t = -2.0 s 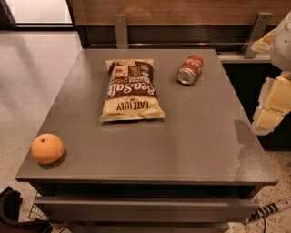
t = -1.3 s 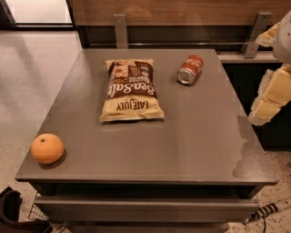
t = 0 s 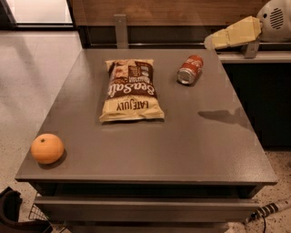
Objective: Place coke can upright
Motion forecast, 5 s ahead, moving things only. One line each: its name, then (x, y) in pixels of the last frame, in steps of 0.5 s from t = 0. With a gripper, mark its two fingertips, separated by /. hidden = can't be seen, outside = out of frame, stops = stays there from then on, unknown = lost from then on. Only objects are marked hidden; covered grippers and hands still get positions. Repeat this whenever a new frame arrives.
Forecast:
robot gripper: (206, 44)/(267, 26) (198, 36)/(261, 27) (197, 34)/(260, 27) (195, 29)/(258, 29) (190, 25)/(253, 35) (184, 29)/(246, 43) (179, 36)/(236, 53) (175, 42)/(229, 58) (170, 47)/(225, 61) (169, 51)/(222, 67) (168, 56)/(220, 74)

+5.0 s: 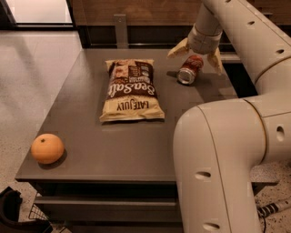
red coke can: (190, 70) (190, 70) (190, 70) (190, 70) (190, 70) (190, 69) (190, 68) (194, 64) (199, 60) (207, 56) (215, 53)
robot gripper: (168, 56)/(220, 74) (166, 57)/(217, 74) (166, 58)/(216, 75) (167, 58)/(217, 76) (176, 71)/(204, 78) (177, 72)/(200, 77) (177, 71)/(199, 76) (182, 66)/(204, 71) (187, 61)/(209, 67) (194, 55)/(216, 60) (201, 50)/(224, 54)

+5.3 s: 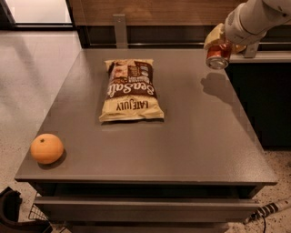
red coke can: (220, 51) (217, 46) (215, 40) (214, 42) (214, 45) (208, 51) (201, 54) (195, 56) (190, 58) (191, 62) (195, 65)
robot gripper: (206, 46)/(229, 49) (203, 43)/(222, 44) (201, 39)/(215, 39) (201, 42)/(213, 38) (201, 48)/(210, 39) (197, 57)/(205, 43) (191, 61)/(199, 46) (186, 63)/(193, 47) (180, 64)/(187, 49) (182, 67)/(189, 53) (186, 71)/(191, 57)

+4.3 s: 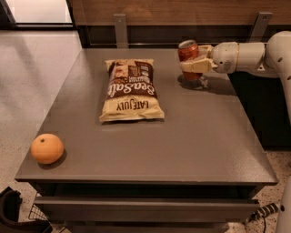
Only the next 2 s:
red coke can: (190, 61) (193, 64) stops
robot gripper: (181, 66)/(188, 51) (184, 69)/(191, 56) stops

